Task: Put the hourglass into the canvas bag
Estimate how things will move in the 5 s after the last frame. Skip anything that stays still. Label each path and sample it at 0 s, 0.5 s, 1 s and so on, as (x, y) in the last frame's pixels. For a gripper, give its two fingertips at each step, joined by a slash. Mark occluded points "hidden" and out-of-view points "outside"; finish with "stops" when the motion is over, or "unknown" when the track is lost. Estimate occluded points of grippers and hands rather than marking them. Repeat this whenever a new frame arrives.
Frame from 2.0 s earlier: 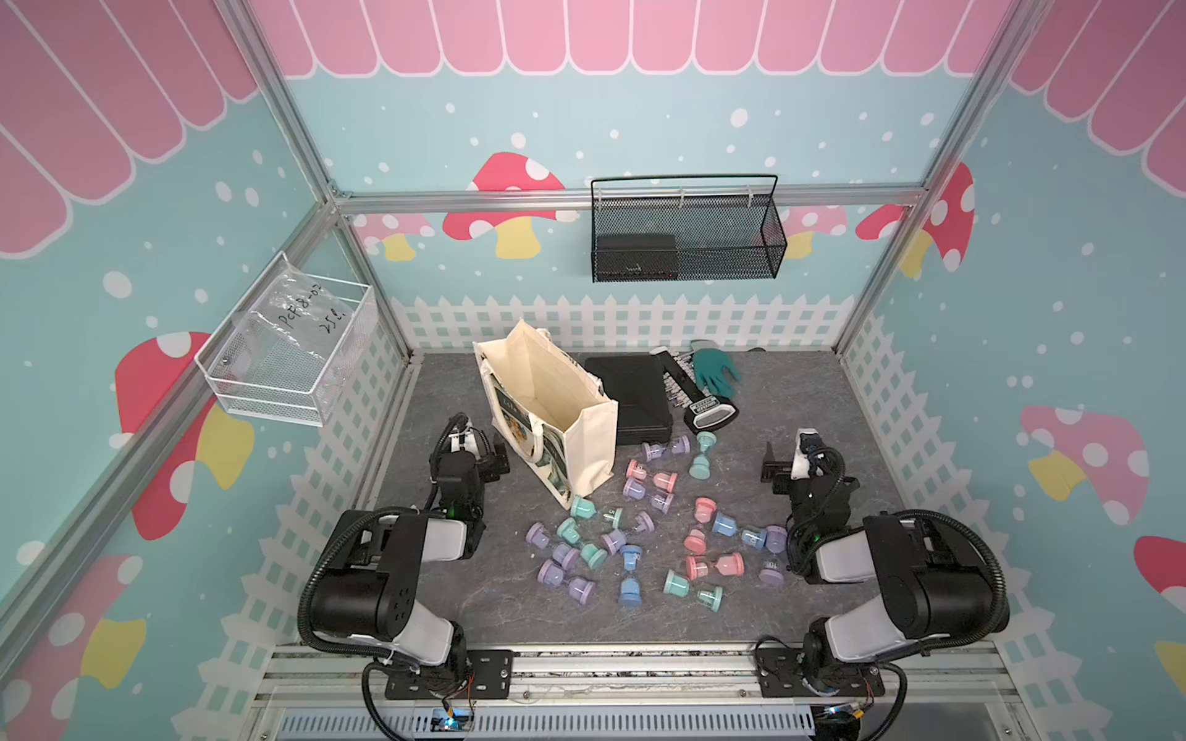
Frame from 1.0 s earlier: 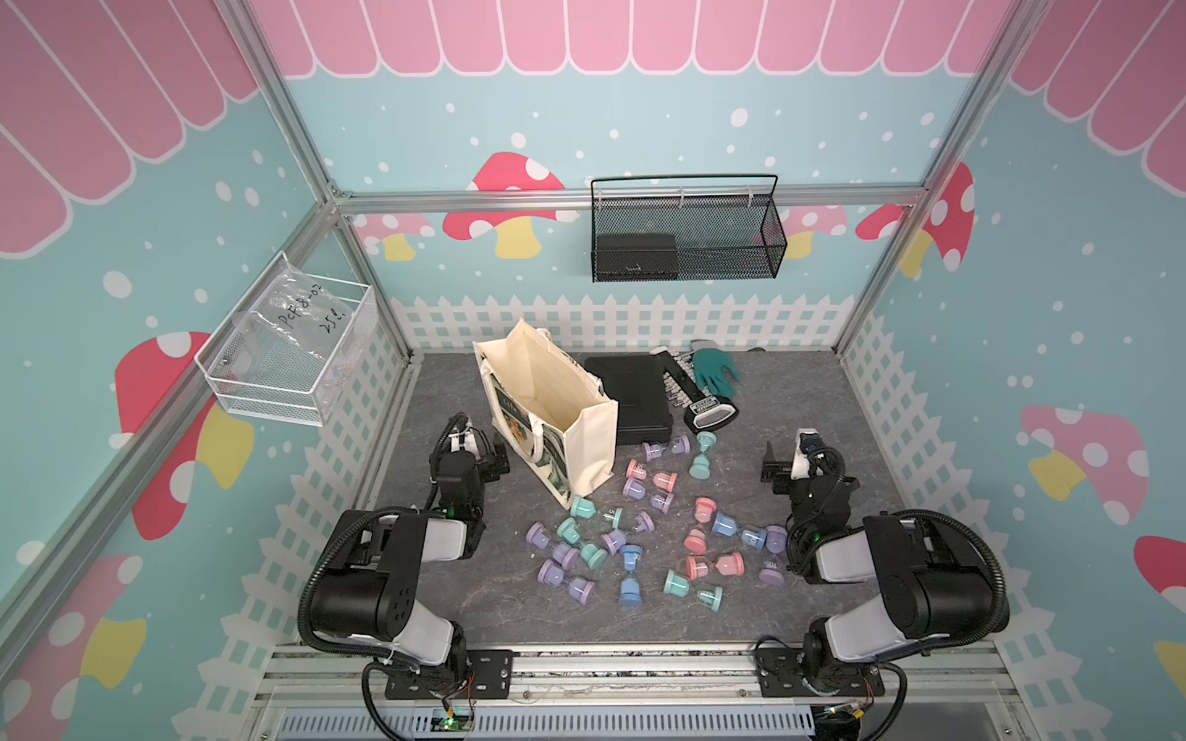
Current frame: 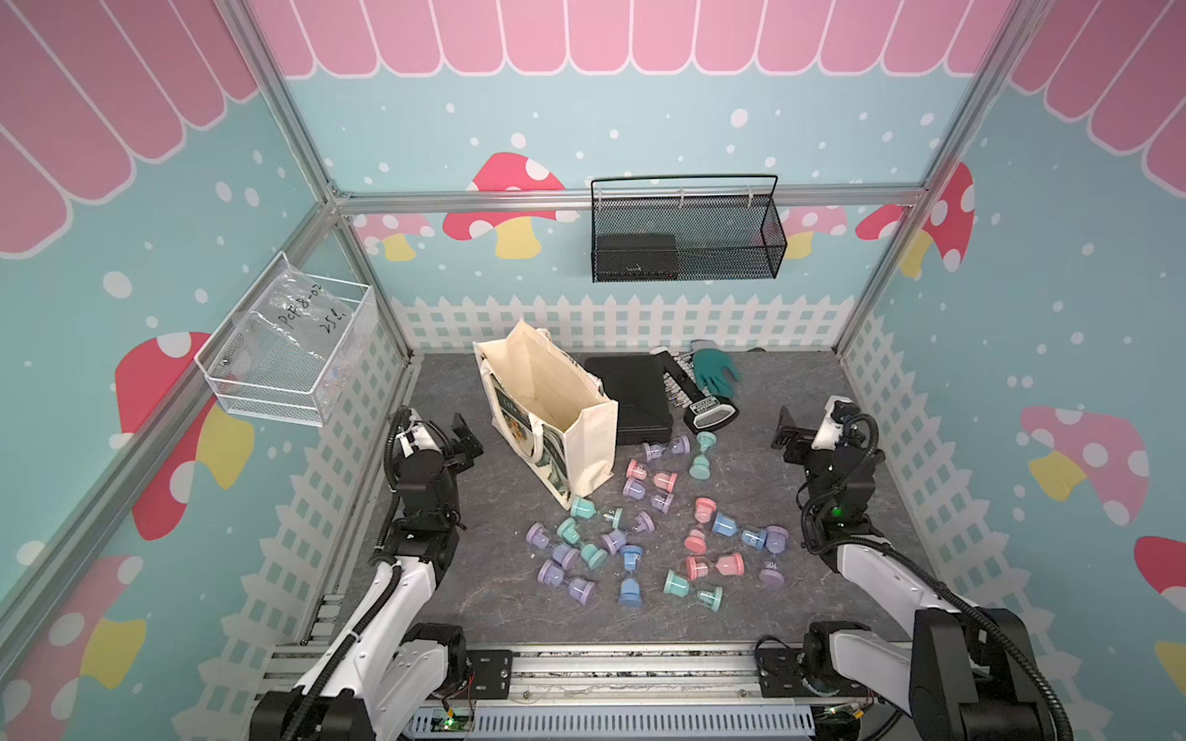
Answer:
purple hourglass: (550, 545) (550, 545) (550, 545) (550, 545) (550, 545) (550, 545) (550, 545) (547, 546) (537, 548) (522, 539) (509, 496)
robot's left gripper: (414, 438)/(459, 417) (428, 464)/(464, 435) (469, 514)/(502, 488) (503, 547)/(536, 526) (514, 544)/(544, 525) (528, 542)/(555, 526) (527, 544)/(552, 531) (528, 541)/(547, 529) (518, 536)/(536, 524) (501, 525)/(517, 512) (478, 475)/(496, 463)
robot's right gripper: (783, 408)/(834, 417) (768, 422)/(809, 435) (687, 456)/(725, 452) (639, 502)/(674, 482) (618, 529)/(648, 500) (610, 528)/(638, 495) (611, 528)/(640, 495) (613, 527)/(643, 495) (613, 524)/(643, 492) (610, 513)/(641, 480) (603, 484)/(635, 449)

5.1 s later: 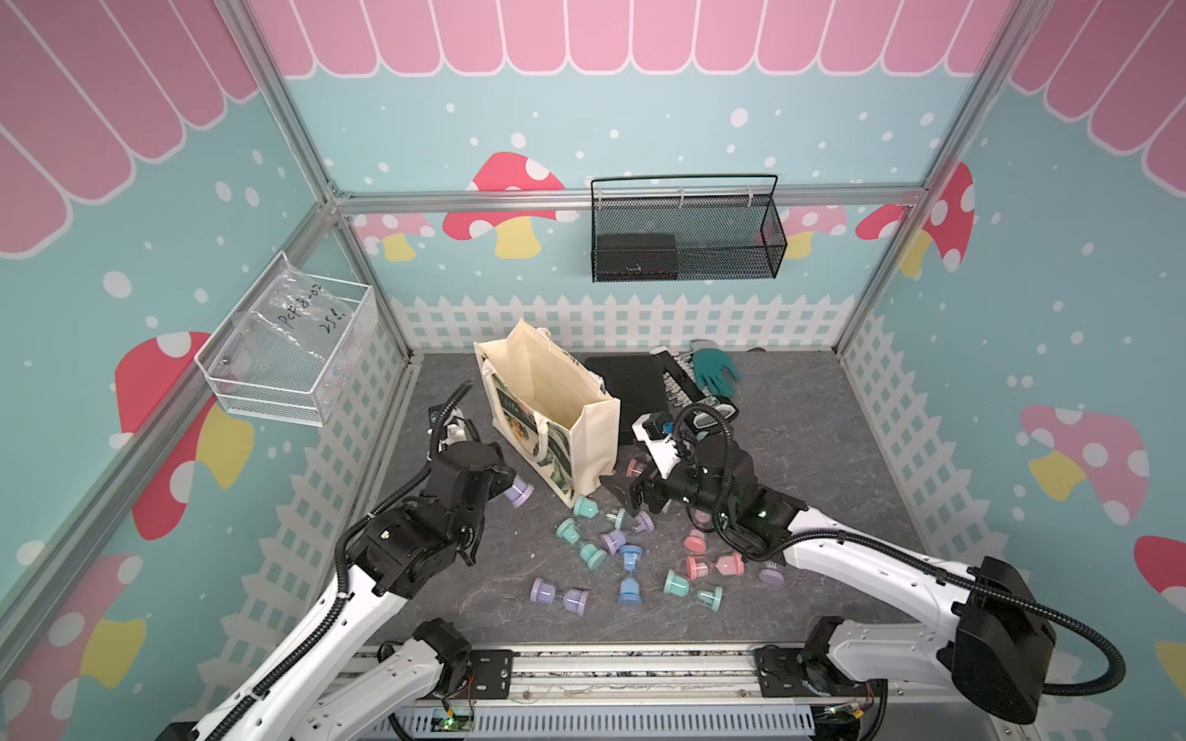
purple hourglass: (506, 485) (524, 422) (541, 380) (545, 383) (550, 398) hidden hidden hidden hidden hidden hidden
robot's left gripper: (478, 458)/(497, 447) (497, 385)/(519, 376) (515, 350)/(535, 341) (523, 357)/(541, 350) (532, 377)/(548, 370) (536, 396)/(551, 390) (536, 399)/(553, 393) (529, 395)/(553, 385) (523, 371)/(548, 360) (520, 349)/(546, 336) (512, 369)/(541, 358)
robot's right gripper: (601, 478)/(634, 443) (600, 452)/(637, 418) (598, 435)/(638, 404) (595, 436)/(634, 406) (594, 435)/(633, 406) (597, 440)/(636, 412) (598, 438)/(638, 411) (602, 438)/(642, 411) (606, 439)/(646, 412) (606, 440)/(646, 412) (610, 465)/(646, 432)

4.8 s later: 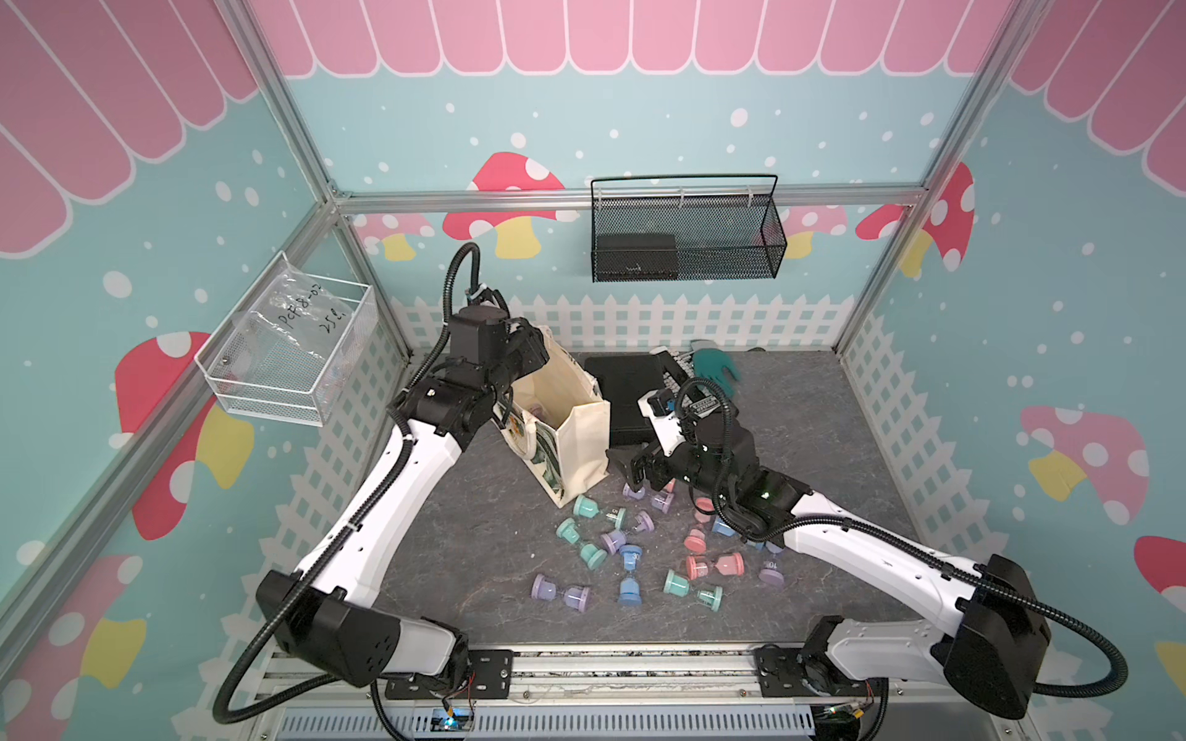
teal hourglass: (580, 543) (580, 543) (580, 543) (580, 543) (580, 543) (581, 543) (582, 543) (584, 541) (577, 540) (567, 530) (552, 509)
robot's left gripper: (513, 346)/(541, 333) (508, 419)/(536, 410) (525, 499)/(551, 490) (541, 529)/(565, 516) (554, 541)/(579, 529) (559, 539)/(584, 525) (563, 534)/(584, 522) (568, 530)/(585, 520) (562, 530)/(579, 519) (547, 519)/(565, 508) (531, 479)/(551, 471)
robot's right gripper: (608, 452)/(646, 422) (612, 488)/(644, 454) (617, 523)/(643, 487) (619, 536)/(645, 500) (624, 538)/(650, 501) (626, 536)/(653, 499) (627, 534)/(654, 499) (626, 534)/(654, 498) (627, 529)/(656, 493) (624, 514)/(654, 478) (617, 494)/(647, 457)

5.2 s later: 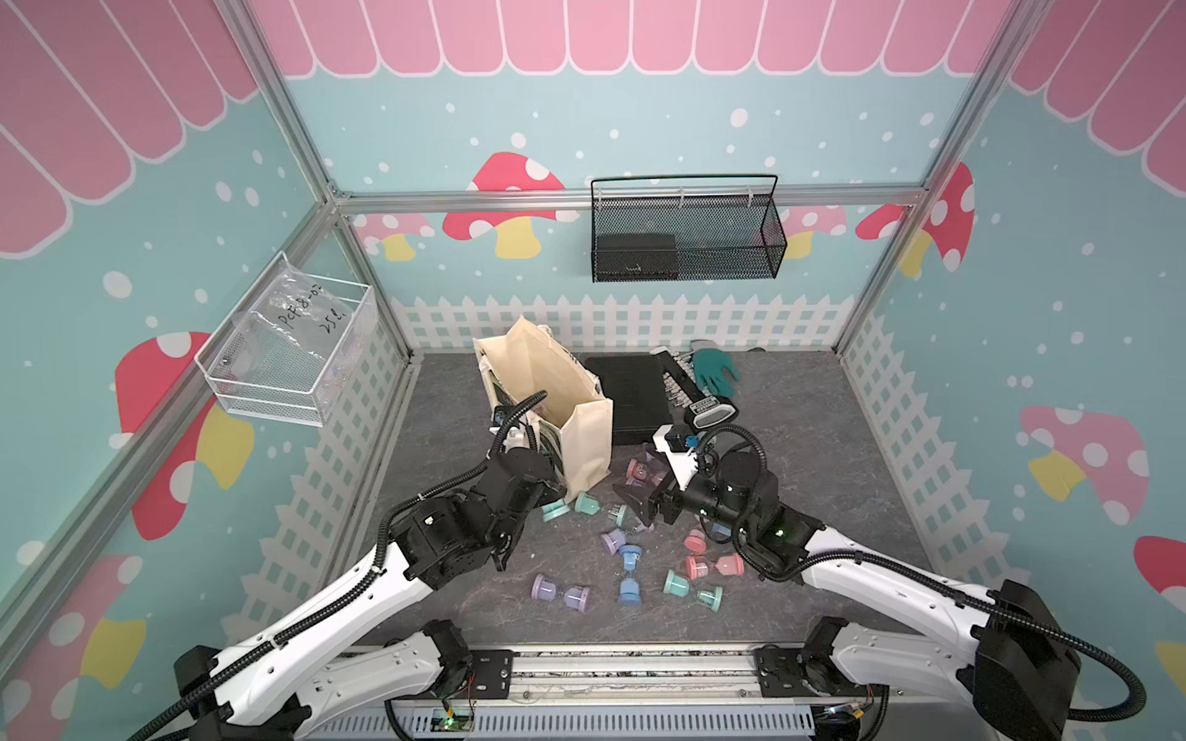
teal hourglass: (547, 502) (541, 451) (545, 402) (551, 387) (553, 396) (556, 408) hidden hidden hidden hidden hidden
robot's left gripper: (529, 463)/(550, 457) (523, 402)/(547, 397) (520, 362)/(543, 355) (529, 357)/(549, 349) (528, 372)/(545, 364) (535, 388)/(552, 381) (539, 399)/(555, 393) (535, 396)/(557, 386) (527, 372)/(553, 359) (523, 354)/(554, 340) (515, 418)/(550, 407)
robot's right gripper: (614, 486)/(645, 449) (609, 469)/(641, 432) (605, 450)/(641, 416) (602, 440)/(639, 408) (595, 439)/(632, 408) (596, 438)/(633, 407) (596, 438)/(633, 407) (598, 435)/(636, 404) (602, 437)/(640, 405) (605, 457)/(639, 421) (611, 488)/(642, 451)

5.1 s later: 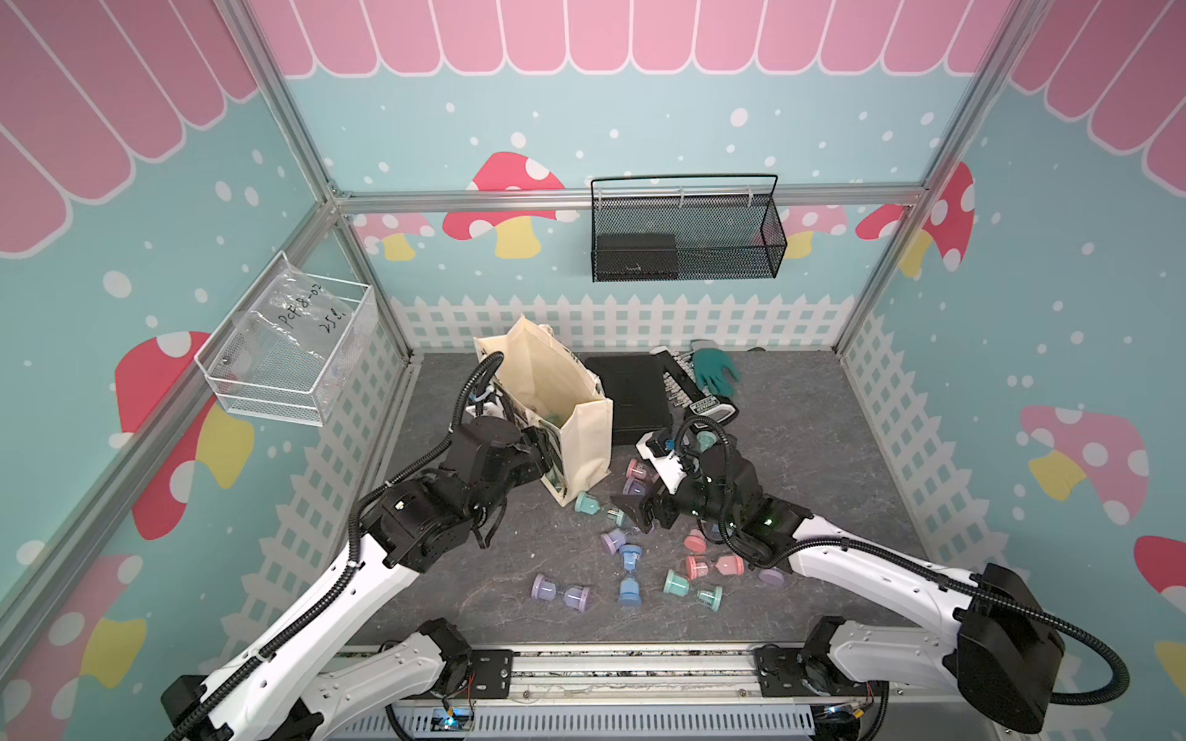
purple hourglass: (560, 593) (560, 593) (560, 593) (560, 593) (561, 593) (564, 592) (563, 588) (555, 577) (549, 542) (549, 481) (549, 419)
robot's left gripper: (512, 445)/(546, 433) (526, 537)/(558, 522) (528, 590)/(558, 569) (532, 603)/(560, 578) (530, 606)/(555, 581) (539, 595)/(559, 576) (539, 589)/(557, 571) (529, 578)/(547, 561) (515, 545)/(535, 529) (507, 473)/(531, 460) (513, 397)/(538, 387)
robot's right gripper: (612, 498)/(642, 461) (606, 537)/(631, 496) (604, 556)/(627, 512) (603, 552)/(626, 508) (604, 551)/(628, 507) (605, 548)/(630, 505) (606, 544)/(633, 502) (608, 537)/(637, 496) (600, 517)/(632, 476) (597, 492)/(631, 450) (597, 457)/(636, 418)

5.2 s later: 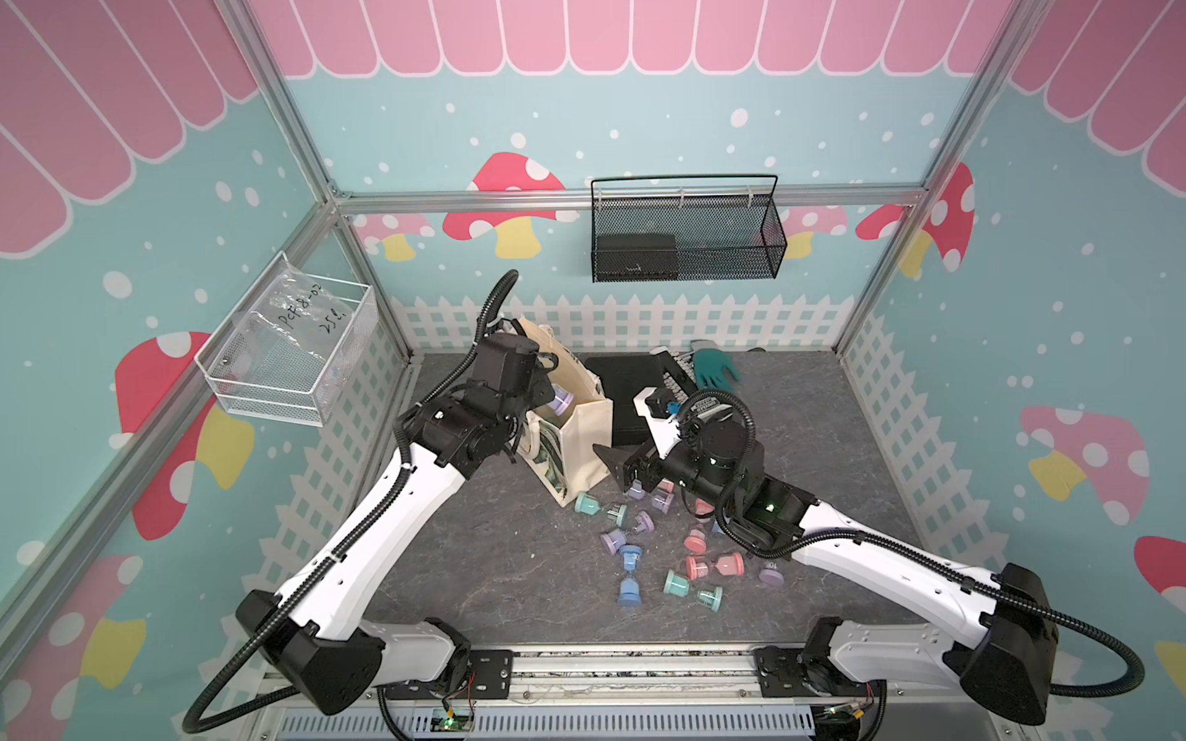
robot's left gripper: (516, 377)/(540, 367) (524, 365)/(545, 356) (534, 382)/(554, 376) (536, 397)/(556, 393) (532, 397)/(557, 391) (528, 367)/(555, 359) (529, 338)/(562, 329) (565, 384)/(603, 382) (599, 464)/(635, 465) (614, 534)/(646, 537) (620, 560)/(648, 561)
robot's right gripper: (595, 446)/(635, 410) (595, 435)/(634, 402) (594, 437)/(631, 405) (595, 436)/(632, 406) (600, 436)/(636, 407) (603, 433)/(640, 405) (614, 435)/(650, 410) (635, 455)/(672, 432) (651, 494)/(690, 476) (669, 527)/(707, 512) (675, 538)/(713, 524)

